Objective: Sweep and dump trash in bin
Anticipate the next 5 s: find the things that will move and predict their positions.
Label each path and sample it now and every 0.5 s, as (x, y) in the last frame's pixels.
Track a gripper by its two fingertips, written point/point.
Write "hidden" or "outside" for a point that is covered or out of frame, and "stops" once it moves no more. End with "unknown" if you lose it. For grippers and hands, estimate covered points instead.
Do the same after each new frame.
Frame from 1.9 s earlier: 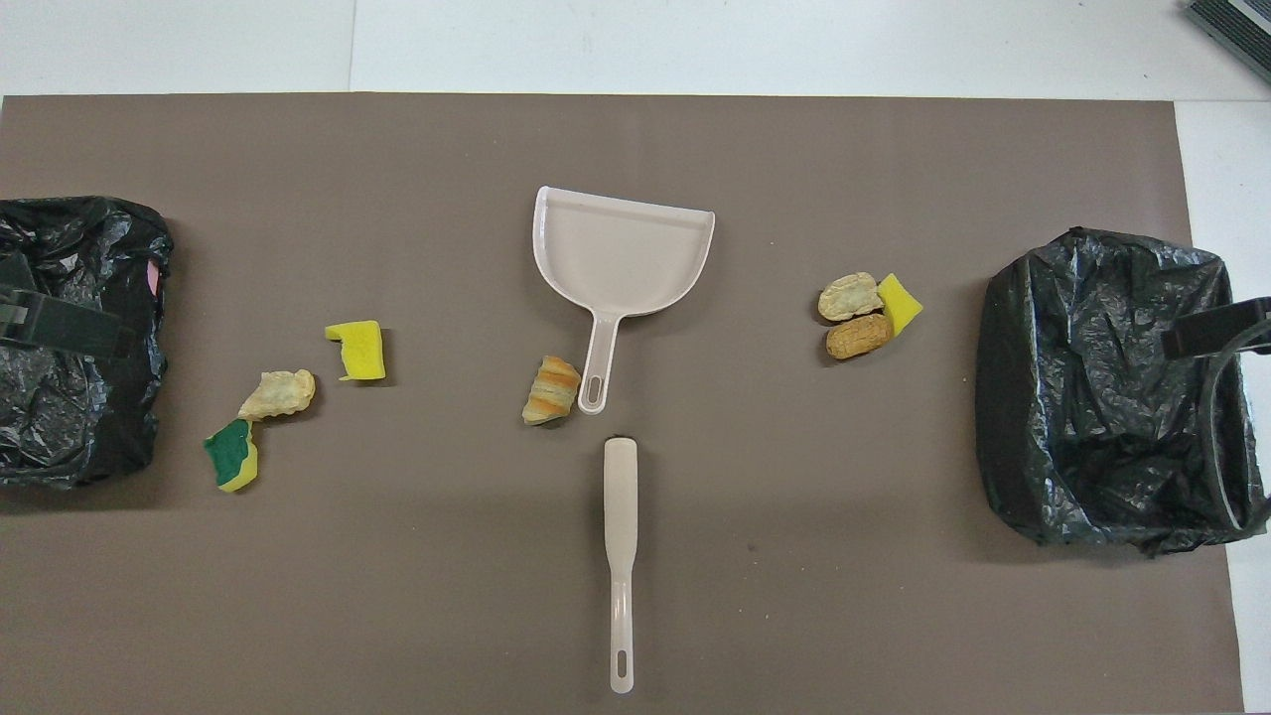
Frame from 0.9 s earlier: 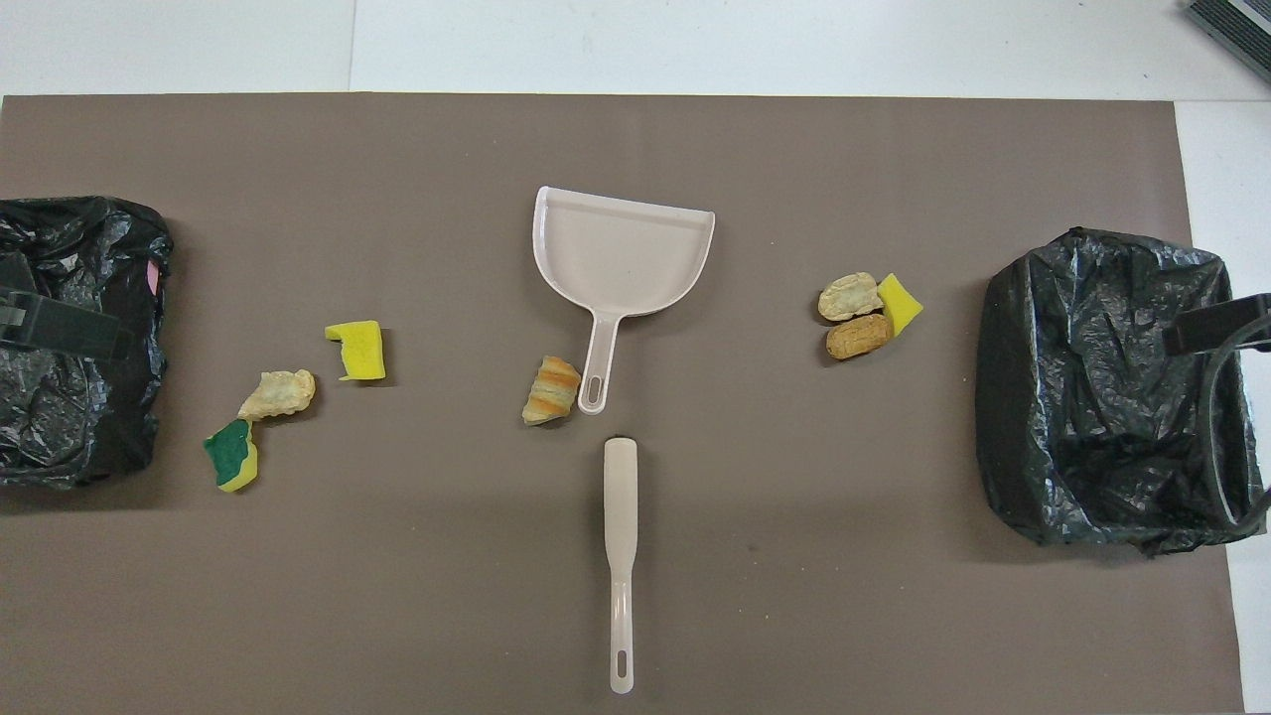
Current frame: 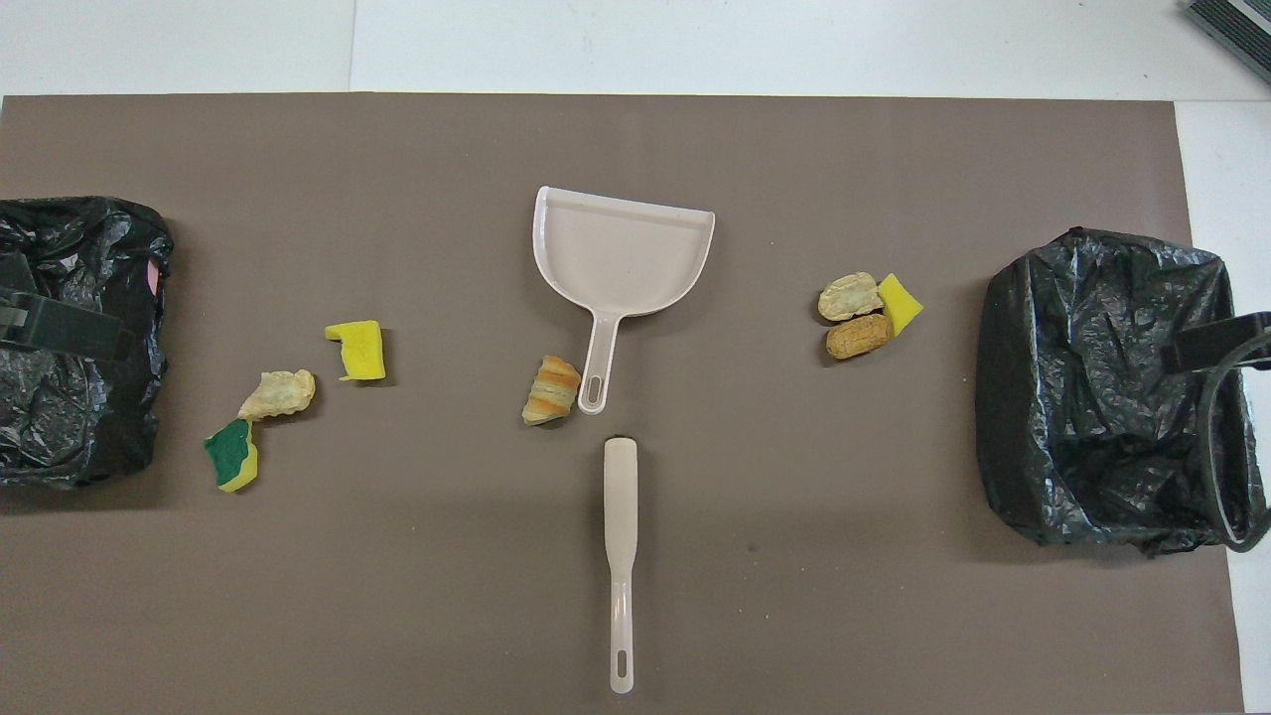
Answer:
beige hand brush: (620, 560) (620, 560) (620, 560) (620, 560) (620, 560) (620, 560) (620, 560) (620, 560) (621, 560) (632, 563) (603, 541)
robot's left gripper: (116, 344)/outside (135, 347)/(14, 325) (162, 359)/(42, 333) (207, 369)/(88, 346) (284, 415)/(172, 388) (482, 475)/(380, 449) (604, 554)/(516, 525) (643, 607)/(566, 580) (658, 628)/(585, 603) (637, 618)/(600, 605) (607, 591)/(586, 585)
robot's right gripper: outside/(1175, 359) outside/(1175, 358) outside/(1173, 359) outside/(1173, 359) outside/(1163, 384) (1211, 370)/(1098, 371) (1054, 336)/(954, 332) (953, 332)/(862, 323) (876, 327)/(792, 313) (818, 319)/(735, 302) (772, 324)/(691, 305)

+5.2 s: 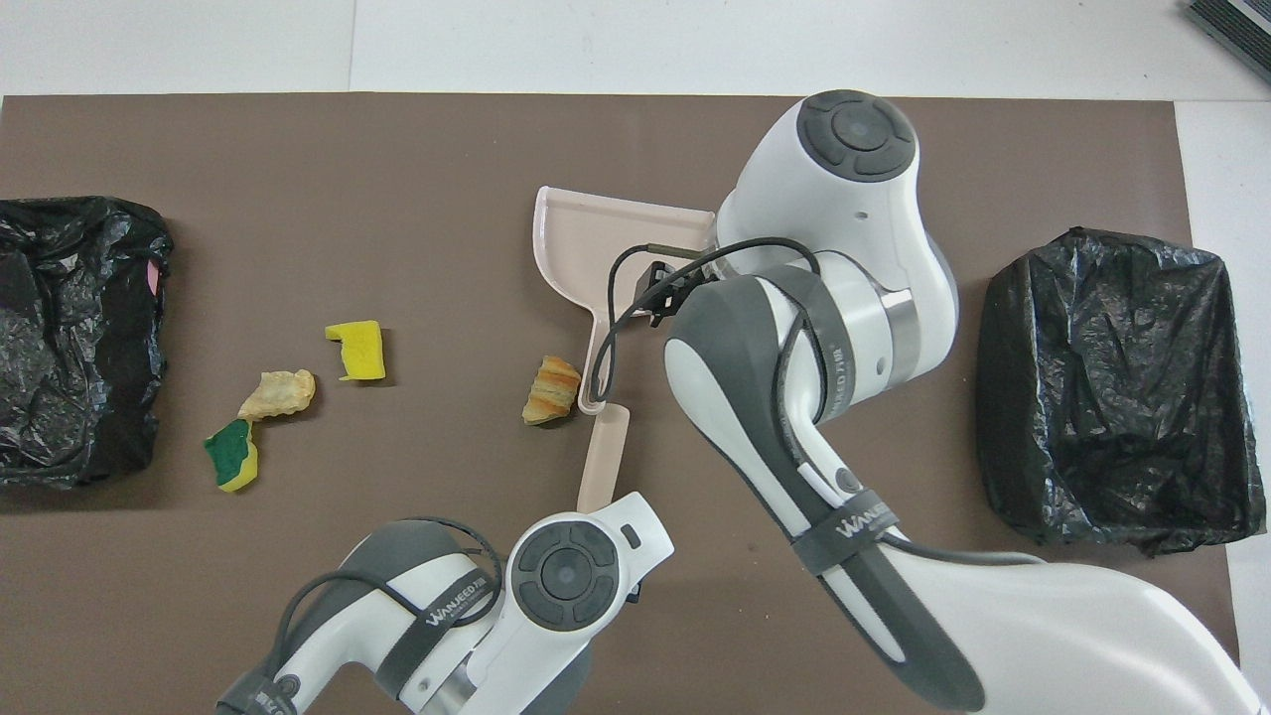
beige dustpan: (620, 278) (620, 278) (620, 278) (620, 278) (620, 278) (618, 276) (608, 262) (631, 276) (647, 325) (625, 374) (614, 407)
beige hand brush: (586, 528) (519, 492) (423, 488) (311, 480) (196, 475) (146, 481) (152, 487) (192, 489) (283, 465) (340, 448) (399, 430)
striped croissant piece: (550, 391) (507, 383) (417, 373) (396, 375) (395, 375) (395, 375) (395, 375) (396, 375) (407, 375) (431, 373) (479, 364)
L-shaped yellow sponge piece: (357, 350) (357, 349) (354, 346) (353, 346) (353, 346) (353, 346) (353, 346) (357, 343) (405, 313) (433, 307) (487, 291)
green and yellow sponge piece: (232, 455) (232, 455) (232, 455) hidden (232, 455) (232, 455) (232, 455) (239, 452) (328, 416) (385, 409) (437, 400)
pale bumpy pastry piece: (278, 393) (278, 393) (278, 393) (278, 393) (278, 393) (278, 393) (278, 393) (282, 390) (336, 349) (381, 339) (437, 325)
robot's left gripper: (588, 575)/(567, 571) (525, 541)/(503, 540) (433, 535)/(411, 538) (335, 530)/(310, 538) (219, 525)/(194, 536) (172, 528)/(146, 539) (175, 533)/(150, 543) (203, 537)/(179, 545) (288, 515)/(264, 519) (349, 497)/(328, 499) (411, 478)/(390, 479)
robot's right gripper: (737, 337)/(658, 320) (689, 348)/(613, 334) (665, 340)/(591, 325) (630, 366)/(558, 355) (636, 366)/(566, 355) (613, 365)/(584, 359) (619, 352)/(595, 352) (686, 363)/(662, 372) (732, 395)/(712, 411) (731, 421)/(717, 442) (721, 434)/(712, 457)

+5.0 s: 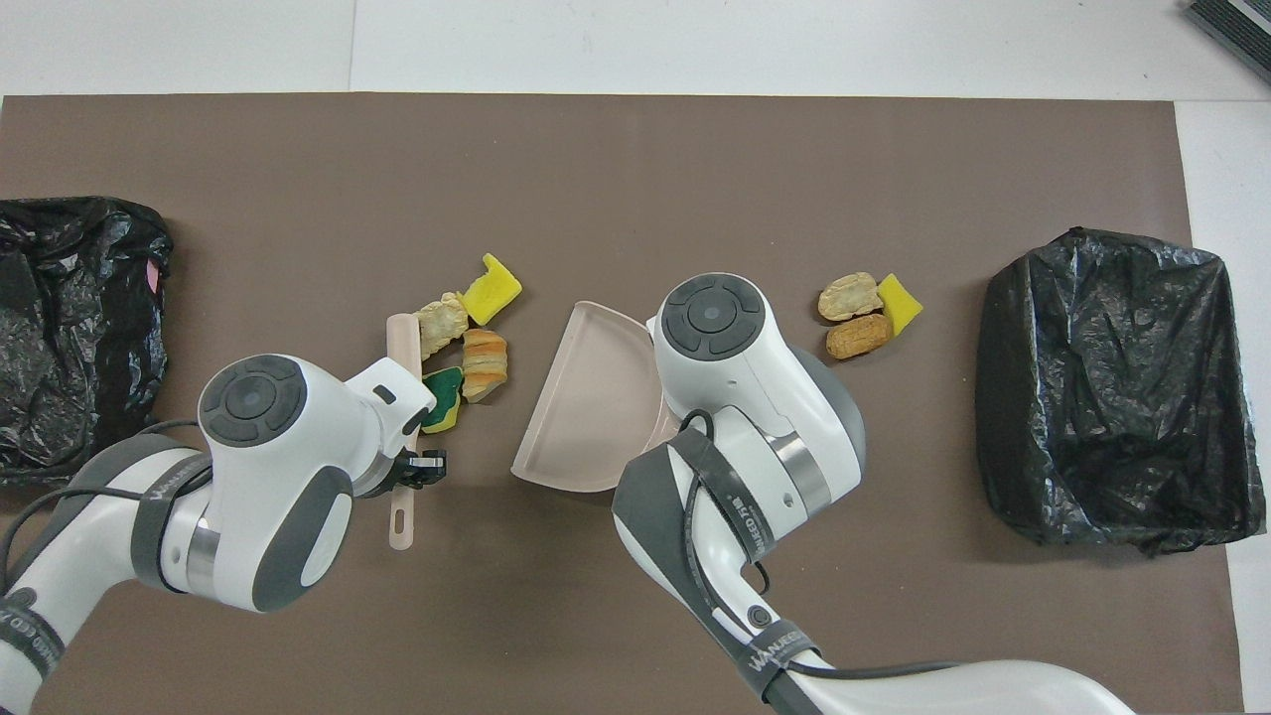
beige dustpan: (614, 409) (614, 415) (614, 415) (616, 407) (617, 405) (614, 405) (614, 405) (614, 404) (616, 398) (633, 378) (670, 343)
beige hand brush: (403, 429) (504, 450) (528, 474) (501, 414) (463, 327) (464, 284) (468, 288) (488, 338) (514, 390) (522, 404) (504, 417)
striped croissant piece: (483, 363) (585, 348) (597, 353) (615, 343) (625, 336) (622, 336) (622, 336) (629, 353) (643, 385) (662, 383) (699, 352)
L-shaped yellow sponge piece: (490, 290) (558, 254) (558, 254) (558, 254) (558, 254) (558, 254) (569, 266) (594, 302) (617, 332) (623, 324) (627, 301)
green and yellow sponge piece: (441, 399) (554, 414) (580, 430) (591, 424) (590, 413) (588, 413) (588, 413) (593, 419) (605, 425) (620, 412) (648, 382)
pale bumpy pastry piece: (441, 324) (534, 314) (538, 317) (538, 318) (538, 318) (538, 318) (540, 321) (553, 350) (578, 385) (591, 375) (597, 341)
robot's left gripper: (416, 476)/(395, 477) (508, 499)/(488, 497) (533, 535)/(511, 531) (502, 469)/(480, 465) (453, 373)/(434, 366) (443, 322)/(425, 312) (441, 329)/(427, 316) (443, 381)/(430, 366) (492, 455)/(477, 440) (506, 461)/(486, 452) (504, 470)/(481, 465)
robot's right gripper: (721, 433)/(712, 456) (724, 434)/(718, 458) (724, 435)/(719, 458) (723, 450)/(711, 472) (713, 458)/(698, 478) (712, 458)/(697, 479) (712, 458)/(697, 478) (711, 458)/(696, 478) (711, 458)/(695, 478) (724, 443)/(707, 463) (774, 416)/(755, 436)

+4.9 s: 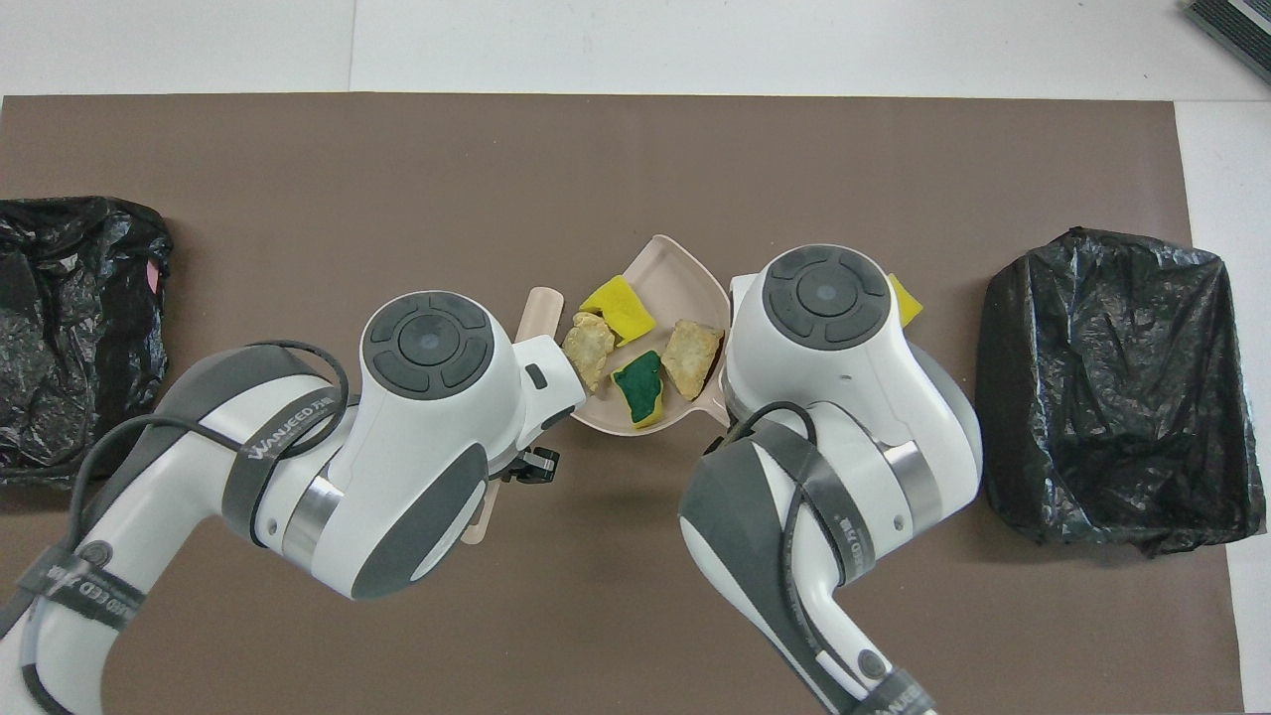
beige dustpan: (661, 350) (699, 322) (808, 291) (1017, 295) (1183, 342) (1255, 381) (1267, 375) (1267, 356) (1267, 335) (1267, 294) (1136, 304)
beige hand brush: (508, 413) (492, 432) (527, 522) (548, 598) (564, 604) (571, 604) stops
striped croissant piece: (689, 357) (733, 334) (841, 305) (1041, 304) (1221, 337) (1248, 369) (1233, 363) (1186, 349) (1158, 344) (1154, 344) hidden
L-shaped yellow sponge piece: (618, 308) (659, 280) (766, 248) (959, 255) (1139, 312) (1168, 359) (1157, 362) (1118, 347) (1107, 342) (1106, 342) hidden
green and yellow sponge piece: (639, 387) (677, 364) (780, 335) (983, 338) (1173, 382) (1226, 420) (1222, 418) (1214, 408) (1197, 404) (1168, 374) hidden
pale bumpy pastry piece: (588, 348) (627, 320) (730, 289) (928, 307) (1112, 367) (1151, 421) (1150, 426) (1164, 430) (1168, 431) (1168, 431) hidden
robot's left gripper: (504, 467)/(481, 461) (500, 488)/(475, 488) (542, 575)/(518, 578) (560, 655)/(537, 657) (578, 668)/(556, 668) (583, 663)/(552, 664) (592, 584)/(513, 581) (459, 439)/(366, 426) (234, 361)/(118, 340) (158, 356)/(32, 340) (118, 346)/outside
robot's right gripper: (759, 423)/(741, 443) (800, 403)/(782, 423) (923, 376)/(905, 397) (1146, 365)/(1132, 388) outside outside outside outside outside outside outside

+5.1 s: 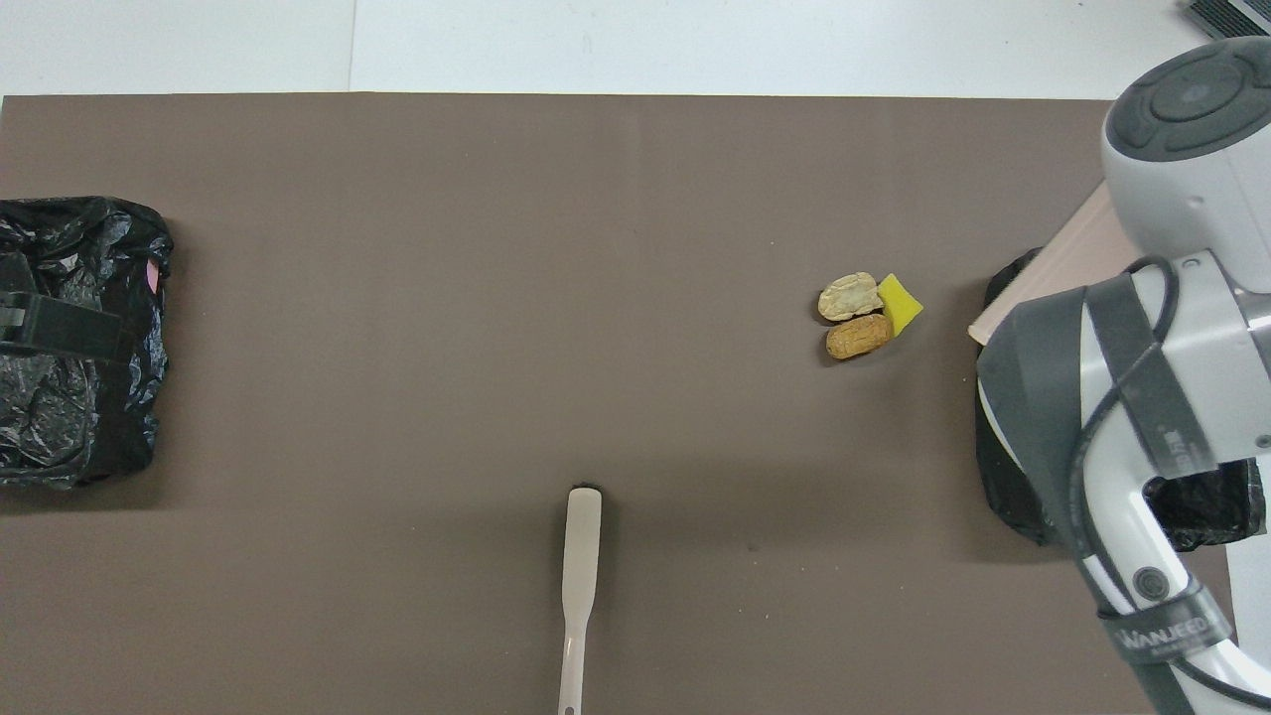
beige dustpan: (1102, 308) (893, 284) (718, 276) (582, 270) (580, 282) stops
robot's right gripper: outside/(1239, 385) (966, 384)/(932, 393) (699, 370)/(672, 366) (582, 369)/(556, 366) (592, 361)/(538, 360) (657, 334)/(574, 332) (728, 434)/(627, 436) (652, 585)/(559, 573) (619, 645)/(538, 636) (610, 690)/(534, 679) (587, 688)/(562, 683)

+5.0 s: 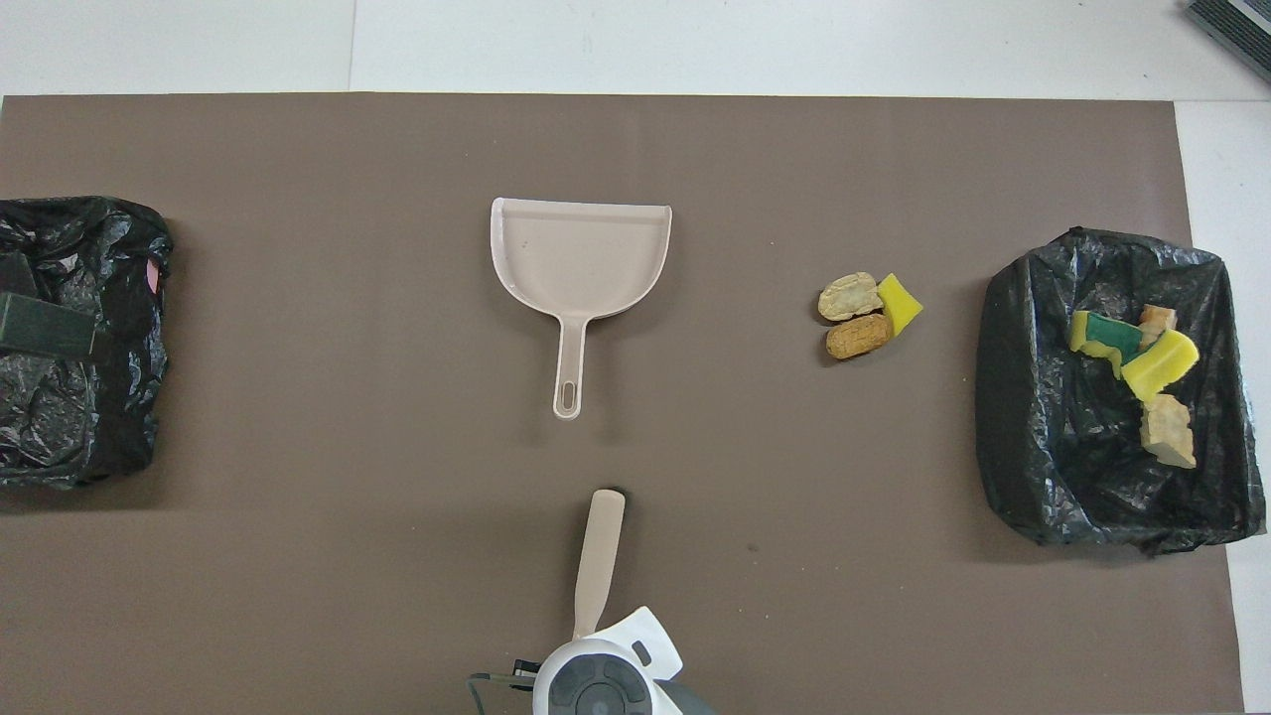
beige hand brush: (588, 610) (647, 547) (778, 464) (878, 413) (942, 375) (970, 355) (957, 340) (898, 348) (851, 358) (866, 353) (876, 350)
pale oval pastry piece: (850, 296) (850, 296) (850, 296) (850, 296) (850, 296) (850, 296) (850, 296) (816, 294) (776, 290) (758, 284) (757, 286)
brown oblong nugget: (858, 336) (858, 336) (858, 336) (858, 336) (858, 336) (858, 336) (858, 336) (825, 346) (783, 358) (759, 363) (759, 363)
small yellow sponge wedge: (898, 304) (898, 304) (898, 304) (898, 304) (898, 304) (898, 304) (898, 304) (858, 311) (817, 320) stops
robot's right gripper: (586, 687)/(563, 682) (635, 627)/(612, 620) (772, 555)/(745, 550) (887, 500)/(859, 497) (960, 460)/(933, 459) (1000, 443)/(973, 444) (986, 413)/(962, 415) (940, 417)/(917, 420) (850, 437)/(829, 440) (893, 432)/(870, 435) (899, 425)/(875, 427)

